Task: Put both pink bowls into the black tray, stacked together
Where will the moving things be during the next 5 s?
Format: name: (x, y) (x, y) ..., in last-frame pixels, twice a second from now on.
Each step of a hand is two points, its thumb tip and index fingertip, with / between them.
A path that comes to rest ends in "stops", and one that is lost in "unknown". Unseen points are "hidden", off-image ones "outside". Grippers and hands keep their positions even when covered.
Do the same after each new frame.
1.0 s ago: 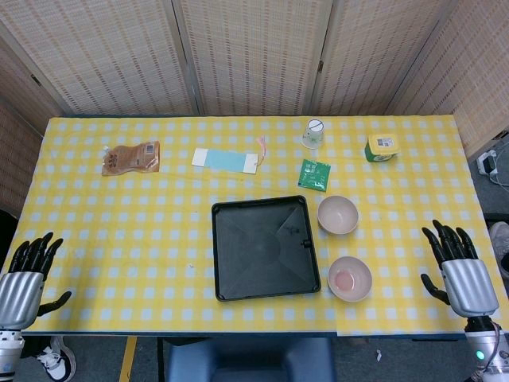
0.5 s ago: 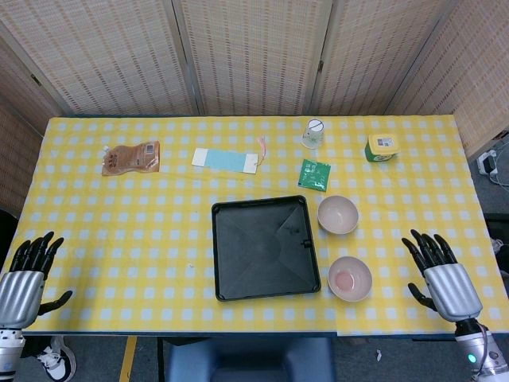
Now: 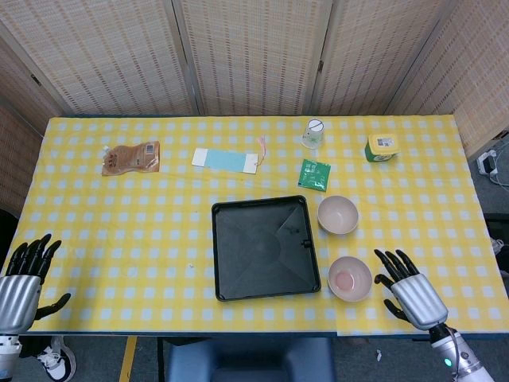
pink bowl with darker pink centre: (350, 279) (350, 279) (349, 277) (341, 265) (314, 244) (278, 243) (267, 238) stops
left robot hand: (69, 294)/(60, 241) (68, 295)/(59, 242) (65, 293)/(56, 242) (65, 292)/(54, 240) (64, 290)/(53, 239) (56, 288)/(42, 237) (55, 289)/(40, 237) (59, 290)/(47, 238) (67, 290)/(58, 239) stops
right robot hand: (385, 301)/(376, 282) (371, 304)/(362, 289) (360, 298)/(356, 289) (352, 287)/(350, 282) (328, 266)/(325, 261) (292, 260)/(289, 257) (297, 256)/(277, 232) (328, 250)/(309, 219) (355, 238)/(344, 220) (349, 237)/(341, 226) (342, 234)/(340, 230)

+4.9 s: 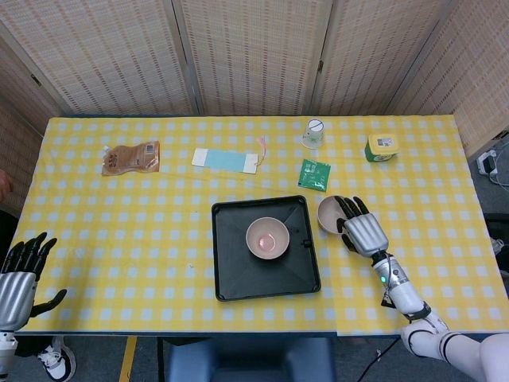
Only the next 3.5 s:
plain pale pink bowl: (338, 215) (326, 215) (294, 220) (276, 228) (265, 232) stops
right robot hand: (343, 235)/(340, 232) (340, 231)/(336, 226) (314, 237)/(310, 232) (296, 244)/(292, 239) (284, 248)/(280, 244) (283, 249)/(280, 244) (285, 247)/(282, 244) (289, 247)/(279, 240)

